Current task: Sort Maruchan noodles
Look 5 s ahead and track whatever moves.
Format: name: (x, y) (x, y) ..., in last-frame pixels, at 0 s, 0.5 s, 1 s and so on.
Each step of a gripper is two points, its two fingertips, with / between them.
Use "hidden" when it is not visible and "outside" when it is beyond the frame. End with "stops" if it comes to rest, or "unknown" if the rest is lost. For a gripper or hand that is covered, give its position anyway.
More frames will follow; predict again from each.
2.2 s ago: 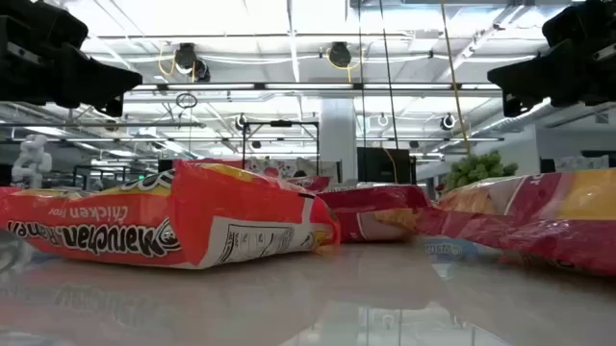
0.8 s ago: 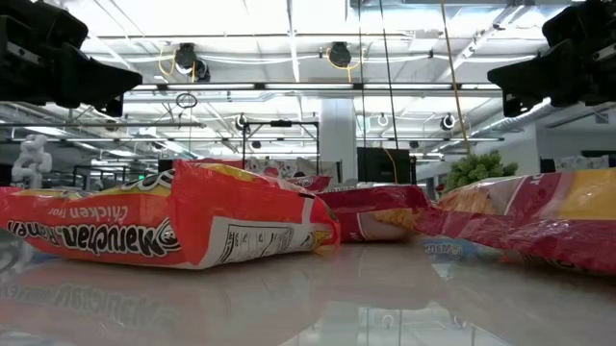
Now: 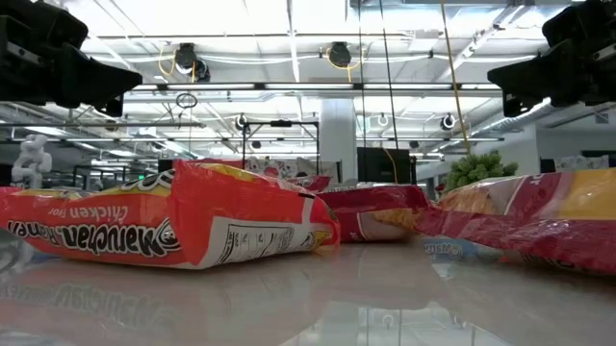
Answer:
robot's left gripper: (140, 80)/(140, 80) (140, 80)/(140, 80) (140, 80)/(140, 80) (140, 80)/(140, 80) (140, 80)/(140, 80) (140, 80)/(140, 80) (140, 79)/(140, 79) (140, 79)/(140, 79) (140, 79)/(140, 79) (144, 72)/(144, 72) (156, 34)/(155, 32)
robot's right gripper: (493, 86)/(493, 86) (493, 86)/(493, 86) (493, 86)/(493, 86) (493, 86)/(493, 86) (493, 86)/(493, 86) (487, 26)/(487, 26) outside (437, 13)/(436, 16) (461, 64)/(460, 66) (497, 94)/(495, 96) (543, 118)/(539, 121)

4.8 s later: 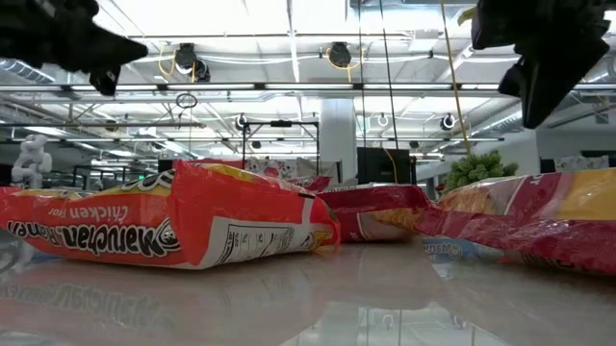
orange chicken ramen packet: (570, 240) (570, 240) (570, 240) (570, 240) (570, 240) (570, 240) (565, 240) (554, 238) (497, 172) (440, 106) (387, 64)
robot's left gripper: (148, 51)/(148, 51) (174, 26)/(172, 22) (189, 52)/(186, 48) (207, 67)/(204, 63) (217, 55)/(214, 52) (219, 53)/(216, 50) (221, 50)/(218, 47) (226, 50)/(222, 48) (258, 35)/(257, 33) (273, 10)/(269, 2) outside
robot's right gripper: (531, 115)/(529, 118) (582, 126)/(578, 129) outside outside outside outside outside outside (538, 141)/(538, 141) (456, 58)/(456, 58) (398, 26)/(398, 26)

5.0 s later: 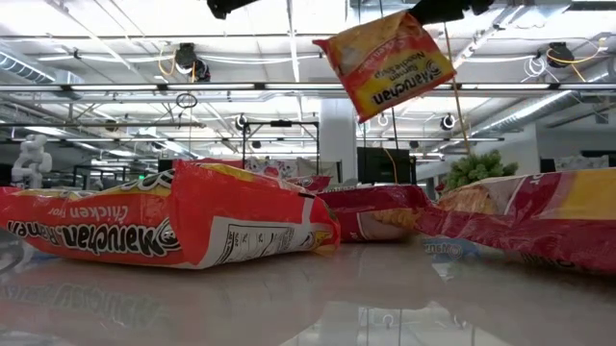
orange chicken ramen packet: (387, 64) (382, 61) (381, 56) (380, 59) (382, 60) (381, 60) (382, 60) (386, 53) (397, 35) (395, 37) (392, 39)
robot's left gripper: outside (317, 29)/(325, 4) (342, 57)/(353, 29) (353, 48)/(364, 25) (355, 45)/(360, 35) (354, 46)/(360, 37) (354, 46)/(359, 38) (360, 29)/(363, 21) (363, 17)/(366, 7) (361, 21)/(365, 12) (356, 23)/(362, 12)
robot's right gripper: (398, 26)/(398, 26) (393, 26)/(393, 26) (389, 24)/(389, 24) (388, 27)/(388, 27) (389, 28)/(389, 28) (393, 24)/(395, 26) (426, 39)/(427, 46) (418, 35)/(415, 52) (399, 34)/(393, 49) (396, 41)/(394, 49) (394, 44)/(392, 51)

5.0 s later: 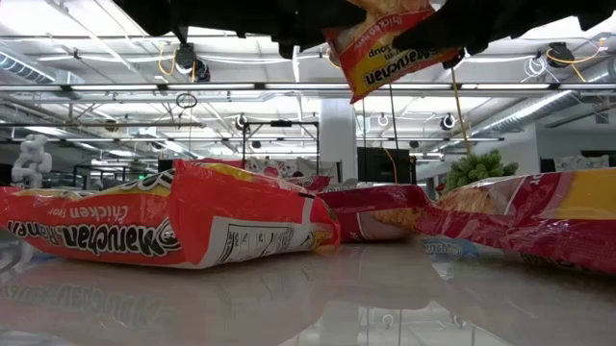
orange chicken ramen packet: (392, 39) (394, 24) (397, 8) (381, 4) (367, 2) (365, 2) (364, 3) (362, 2) (345, 4) (306, 27) (258, 65)
robot's left gripper: (356, 23)/(362, 12) (330, 13)/outside (285, 21)/outside (292, 20)/outside (301, 13)/outside (332, 8)/outside (343, 5)/outside (344, 3)/outside outside (292, 21)/(296, 11) (245, 61)/(251, 55)
robot's right gripper: (394, 44)/(392, 51) (397, 49)/(395, 55) (399, 13)/(398, 21) outside/(387, 10) (367, 15)/(366, 26) (366, 11)/(364, 22) (365, 15)/(364, 26) (365, 15)/(364, 26) (380, 8)/(376, 30) (422, 20)/(414, 42) (431, 44)/(423, 58)

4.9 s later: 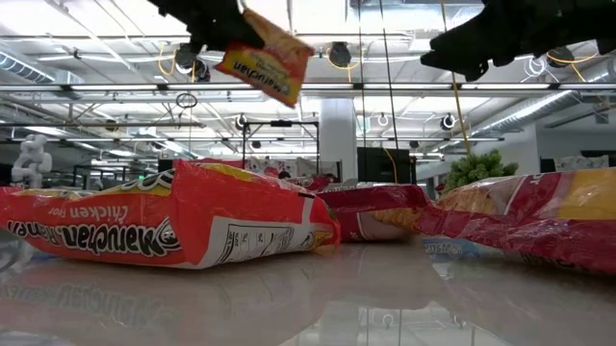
orange chicken ramen packet: (267, 58) (221, 96) (177, 129) (167, 153) (154, 170) hidden hidden hidden hidden hidden hidden
robot's left gripper: (256, 52)/(261, 46) (214, 90)/(221, 87) (173, 119)/(182, 119) (163, 146)/(175, 146) (154, 161)/(166, 161) (148, 161)/(165, 164) (153, 152)/(169, 154) (194, 114)/(204, 106) (214, 83)/(218, 73) (220, 71)/(223, 58) (225, 61)/(228, 48)
robot's right gripper: (430, 41)/(422, 55) (430, 48)/(422, 61) (428, 54)/(421, 65) (427, 49)/(420, 61) (427, 49)/(420, 61) (427, 49)/(420, 61) (426, 54)/(419, 64) (410, 67)/(410, 78) (407, 120)/(405, 126) (465, 167)/(457, 165) (472, 201)/(465, 198)

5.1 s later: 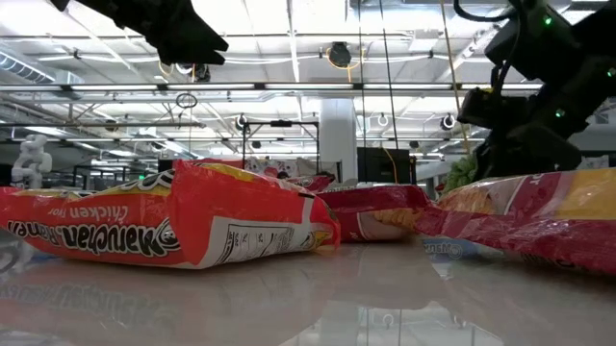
blue soy sauce ramen packet: (464, 234) (464, 234) (464, 234) (456, 229) (429, 209) (395, 182) (406, 170) stops
robot's left gripper: (225, 61)/(228, 49) (228, 54)/(231, 42) (230, 49)/(233, 37) (230, 49)/(233, 37) (232, 54)/(235, 43) (258, 74)/(263, 66) (296, 83)/(302, 79) (335, 110)/(344, 106) (351, 148)/(365, 149) (358, 163)/(374, 164) (363, 164)/(374, 165)
robot's right gripper: (467, 203)/(461, 201) (466, 212)/(463, 213) (464, 221)/(461, 222) (452, 229)/(451, 229) (427, 186)/(427, 186) (416, 135)/(416, 135) (415, 120)/(415, 120) stops

